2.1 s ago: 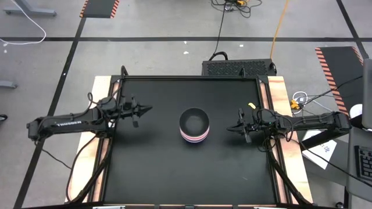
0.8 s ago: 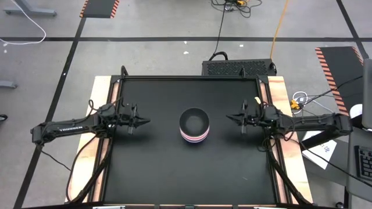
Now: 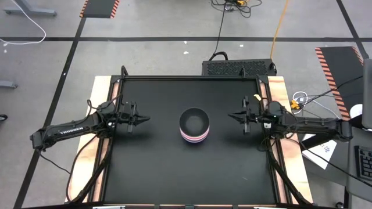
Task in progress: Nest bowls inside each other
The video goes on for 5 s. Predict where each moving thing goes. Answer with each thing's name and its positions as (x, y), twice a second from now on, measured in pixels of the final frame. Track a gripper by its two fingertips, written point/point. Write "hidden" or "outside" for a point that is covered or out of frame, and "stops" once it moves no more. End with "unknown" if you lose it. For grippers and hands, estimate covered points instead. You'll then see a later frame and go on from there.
left gripper: (151, 117)/(151, 118) (149, 120)/(149, 121) (148, 124)/(148, 125) (146, 121)/(146, 122) (144, 119)/(144, 120) (145, 124)/(145, 125) (146, 128)/(146, 129) (147, 131)/(147, 132) (147, 130)/(147, 131) stops
right gripper: (228, 114)/(228, 116) (236, 115)/(236, 116) (237, 130)/(237, 131) (237, 126)/(237, 127) (236, 123)/(236, 124) (235, 126)/(235, 128) (233, 130)/(233, 131) (233, 132)/(233, 133) (235, 129)/(235, 130) (236, 127)/(236, 128) (234, 125)/(234, 126)

